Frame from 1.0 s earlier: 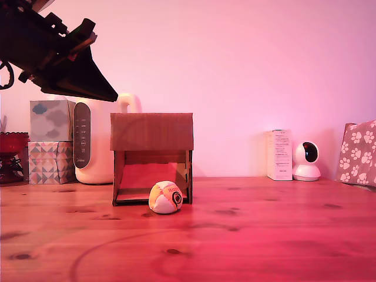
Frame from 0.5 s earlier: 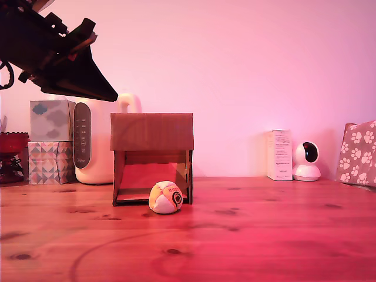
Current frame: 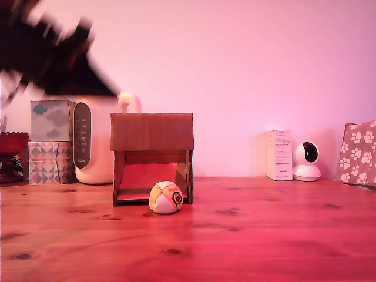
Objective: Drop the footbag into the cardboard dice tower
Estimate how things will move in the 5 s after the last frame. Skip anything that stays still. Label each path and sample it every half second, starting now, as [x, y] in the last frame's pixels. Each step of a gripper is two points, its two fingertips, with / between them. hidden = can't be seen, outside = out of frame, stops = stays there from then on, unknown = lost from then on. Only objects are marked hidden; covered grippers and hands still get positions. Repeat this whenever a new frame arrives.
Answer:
yellow and white footbag: [166, 197] [166, 197] [166, 197] [166, 197] [166, 197] [166, 197] [167, 197] [166, 168] [161, 118] [158, 85] [158, 76]
gripper: [120, 91]/[121, 90] [110, 122]/[110, 122] [136, 135]/[137, 135] [153, 157]/[156, 157] [148, 167]/[180, 163] [157, 189]/[190, 188] [164, 209]/[185, 209] [177, 204]/[183, 204] [171, 149]/[177, 147] [161, 77]/[167, 76] [154, 54]/[159, 52]

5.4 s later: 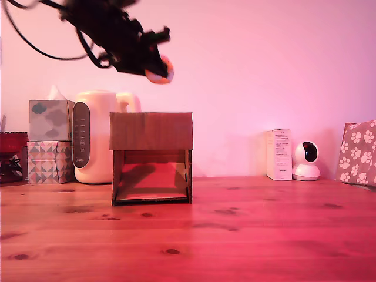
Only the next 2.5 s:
yellow and white footbag: [159, 69] [159, 91] [158, 139] [157, 187] [156, 196] [156, 196]
gripper: [162, 77]/[167, 76] [161, 98]/[171, 96] [153, 98]/[172, 92] [168, 88]/[169, 88] [163, 76]/[163, 75] [111, 88]/[111, 88]

